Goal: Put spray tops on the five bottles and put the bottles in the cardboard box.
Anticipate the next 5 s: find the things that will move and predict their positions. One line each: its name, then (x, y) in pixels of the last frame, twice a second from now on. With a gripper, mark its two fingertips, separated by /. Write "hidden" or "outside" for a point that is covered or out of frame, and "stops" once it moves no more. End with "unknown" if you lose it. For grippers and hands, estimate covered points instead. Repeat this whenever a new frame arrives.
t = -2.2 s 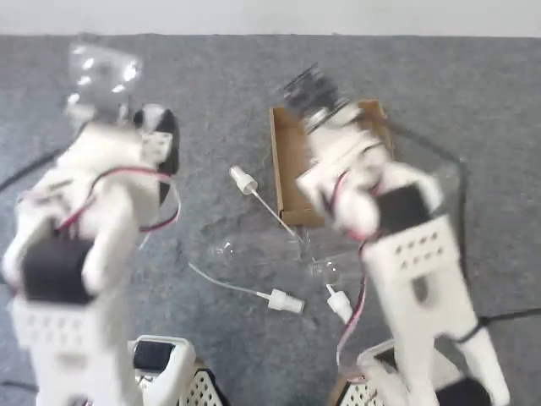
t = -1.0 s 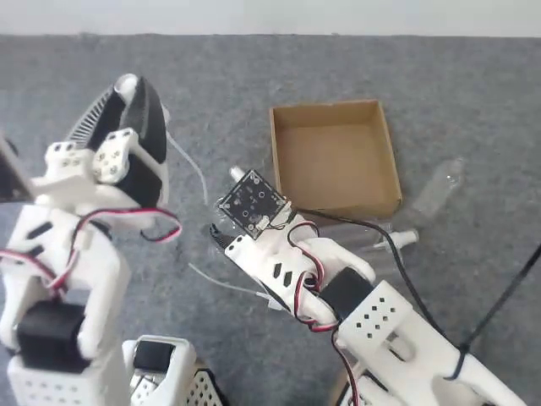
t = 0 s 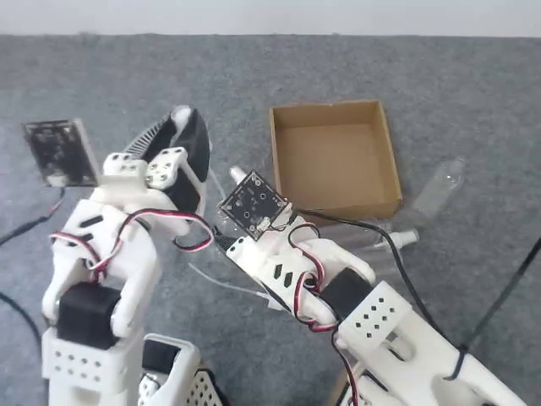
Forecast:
white spray top with tube: (196, 140) (205, 163) (215, 187) (219, 195) (223, 200) (225, 182) (225, 151) (226, 119) (249, 118) (279, 95) (300, 77)
clear plastic bottle: (241, 233) (241, 232) (242, 232) (242, 232) (243, 233) (243, 217) (241, 189) (240, 162) (258, 159) (279, 135) (296, 115)
left gripper: (172, 113)/(195, 109) (187, 129)/(214, 130) (201, 144)/(232, 151) (187, 145)/(213, 151) (183, 146)/(204, 149) (191, 153)/(219, 161) (200, 167)/(238, 183) (209, 180)/(256, 206) (210, 179)/(258, 201) (205, 179)/(244, 192) (187, 173)/(192, 173)
right gripper: (213, 227)/(245, 204) (210, 224)/(241, 200) (206, 222)/(236, 197) (206, 221)/(234, 196) (208, 221)/(236, 197) (209, 205)/(240, 183) (210, 178)/(244, 159) (211, 151)/(249, 135) (228, 142)/(267, 128) (251, 110)/(290, 100) (277, 87)/(311, 84)

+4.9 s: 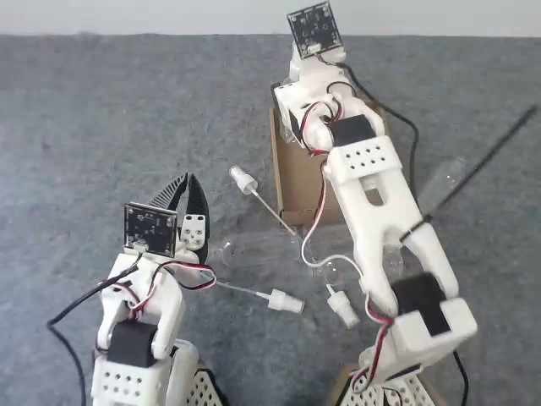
white spray top with tube: (299, 74) (304, 86) (305, 90) (311, 99) (315, 102) (315, 103) hidden hidden (310, 111) (311, 111) (319, 105)
clear plastic bottle: (294, 113) (301, 121) (303, 124) (307, 135) (310, 140) (310, 141) (308, 143) (308, 145) (308, 146) (308, 146) (310, 139)
right gripper: (275, 85)/(309, 82) (288, 93)/(318, 90) (289, 93)/(320, 91) (291, 100)/(322, 98) (293, 102)/(324, 101) (293, 100)/(326, 98) (295, 87)/(334, 85) (293, 94)/(336, 91) (286, 119)/(330, 114) (291, 134)/(327, 130) (295, 132)/(325, 130)

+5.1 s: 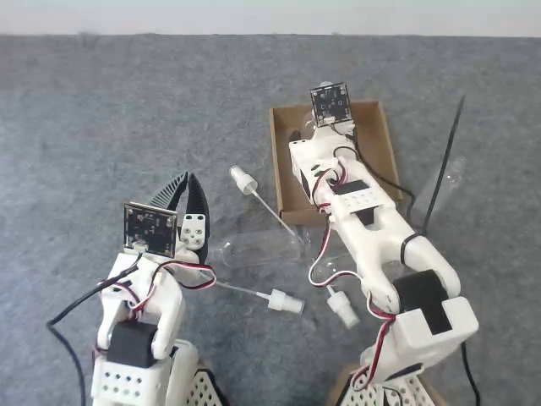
white spray top with tube: (320, 103) (315, 102) (311, 97) (307, 95) stops
clear plastic bottle: (310, 137) (308, 135) (304, 130) stops
right gripper: (295, 131)/(325, 129) (291, 124)/(323, 124) (287, 115)/(319, 116) (284, 113)/(316, 112) (284, 117)/(315, 113) (283, 120)/(316, 113) (281, 98)/(319, 93) (324, 107)/(365, 104) (396, 145)/(439, 144) (431, 160)/(472, 165) (441, 159)/(478, 173)

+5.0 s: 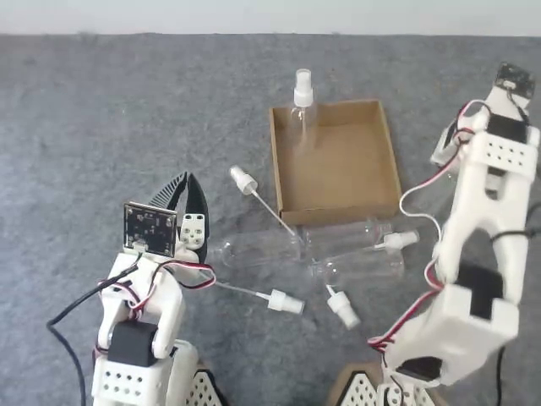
white spray top with tube: (251, 188) (251, 188) (251, 188) (251, 188) (251, 188) (251, 188) (251, 189) (215, 194) (208, 196) (203, 197) (200, 198)
clear plastic bottle: (438, 191) (451, 198) (464, 205) hidden hidden hidden (489, 227) stops
left gripper: (187, 173)/(192, 173) (186, 169)/(191, 170) (185, 166)/(190, 166) (192, 154)/(211, 157) (203, 160)/(227, 164) (213, 172)/(239, 176) (230, 176)/(245, 180) (205, 175)/(221, 178) (195, 175)/(216, 178) (191, 176)/(213, 179) (192, 178)/(211, 181)
right gripper: (441, 159)/(478, 173) (446, 179)/(481, 193) (451, 200)/(485, 214) (471, 225)/(498, 237) (481, 233)/(507, 243) (487, 236)/(512, 244) (475, 242)/(502, 245) stops

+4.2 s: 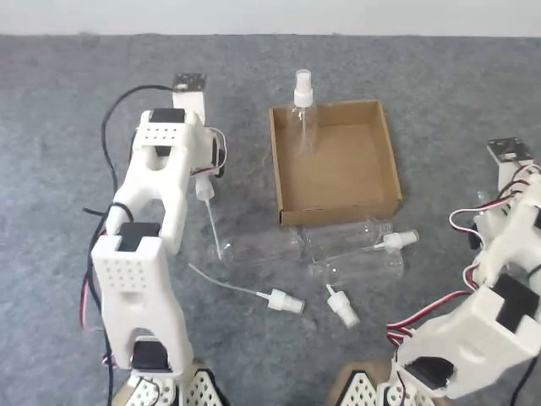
white spray top with tube: (205, 196) (202, 197) (199, 198) (194, 201) (186, 207) (180, 213) (181, 221) (181, 229) (182, 233) (166, 180) (116, 131)
clear plastic bottle: (489, 227) (489, 227) (489, 227) (488, 227) (488, 228) (488, 229) hidden hidden hidden hidden (253, 222)
left gripper: (191, 175)/(215, 178) (191, 177)/(212, 180) (192, 179)/(210, 182) (189, 180)/(206, 182) (180, 180)/(197, 182) (173, 181)/(191, 182) (174, 187)/(192, 189) (174, 194)/(192, 195) (174, 196)/(193, 198) (154, 147)/(177, 147) (85, 92)/(120, 86)
right gripper: (474, 242)/(502, 245) (474, 242)/(502, 245) (474, 242)/(502, 245) (474, 243)/(502, 246) (473, 244)/(500, 247) (472, 244)/(499, 247) (467, 236)/(494, 240) (463, 227)/(490, 234) (469, 218)/(496, 223) (438, 175)/(470, 171) (271, 212)/(304, 192)

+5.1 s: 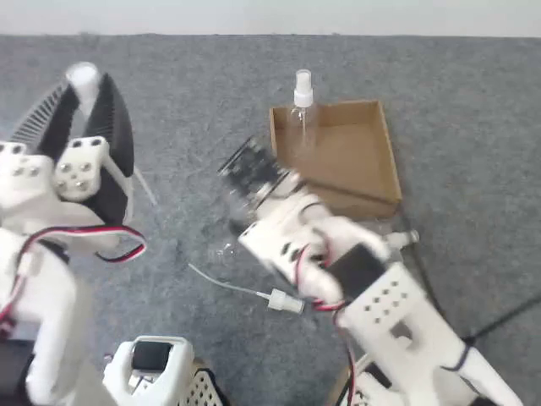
white spray top with tube: (105, 122) (140, 121) (175, 120) (197, 122) (205, 132) (216, 155) (227, 173) (234, 184) stops
clear plastic bottle: (253, 222) (245, 230) (237, 237) (234, 239) (239, 233) (247, 224) (251, 222) stops
left gripper: (69, 81)/(107, 74) (110, 81)/(143, 76) (151, 81)/(180, 78) (178, 82)/(204, 81) (187, 97)/(212, 96) (192, 116)/(216, 117) (189, 111)/(214, 115) (195, 114)/(220, 120) (212, 128)/(237, 135) (187, 117)/(211, 124) (188, 119)/(211, 125)
right gripper: (231, 224)/(265, 200) (219, 229)/(251, 202) (208, 234)/(238, 205) (203, 235)/(232, 205) (206, 227)/(238, 198) (214, 216)/(248, 190) (217, 213)/(251, 189) stops

